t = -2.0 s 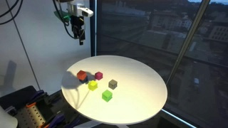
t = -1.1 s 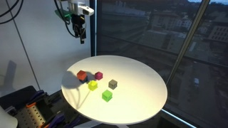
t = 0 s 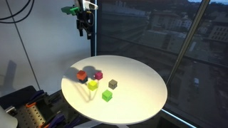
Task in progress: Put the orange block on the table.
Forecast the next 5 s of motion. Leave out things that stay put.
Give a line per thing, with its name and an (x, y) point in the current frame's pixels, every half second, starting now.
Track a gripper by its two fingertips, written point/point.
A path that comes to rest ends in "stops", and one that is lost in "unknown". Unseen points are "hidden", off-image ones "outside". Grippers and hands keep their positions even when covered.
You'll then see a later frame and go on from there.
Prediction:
gripper: (89, 39)/(82, 37) (88, 43)/(81, 41) (88, 47)/(81, 44) (90, 49)/(83, 46) (90, 50)/(82, 46) (89, 50)/(82, 47) (87, 53)/(79, 50) (86, 57)/(78, 54) (84, 62)/(77, 59) (83, 67)/(75, 63) (83, 70)/(75, 66)

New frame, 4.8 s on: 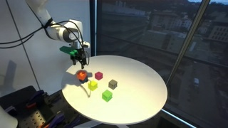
gripper: (83, 69)/(75, 65) (83, 71)/(76, 68) (84, 72)/(77, 68) (85, 72)/(78, 69) (86, 73)/(78, 70) (86, 75)/(78, 71) (85, 76)/(79, 72) (84, 76)/(80, 74) (83, 76)/(78, 74) (82, 75)/(77, 73) (84, 73)/(79, 71)

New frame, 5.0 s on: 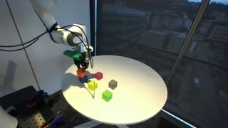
orange block: (82, 73) (83, 70) (85, 68) (87, 66) (89, 65) (91, 66) (90, 66) (89, 66) (89, 66) (89, 69) (89, 72)
gripper: (84, 73)/(79, 71) (85, 71)/(81, 69) (87, 67)/(83, 66) (90, 65)/(86, 63) (92, 64)/(87, 63) (93, 65)/(89, 64) (92, 65)/(88, 64) (91, 64)/(87, 63) (91, 66)/(87, 65) stops

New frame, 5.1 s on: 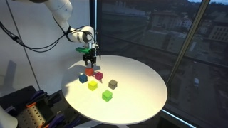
gripper: (92, 67)/(87, 66) (93, 67)/(86, 65) (93, 66)/(86, 65) (93, 63)/(86, 62) (91, 61)/(84, 59) (90, 59)/(83, 57) (88, 57)/(80, 55) (84, 56)/(77, 53) (82, 55)/(75, 52) stops

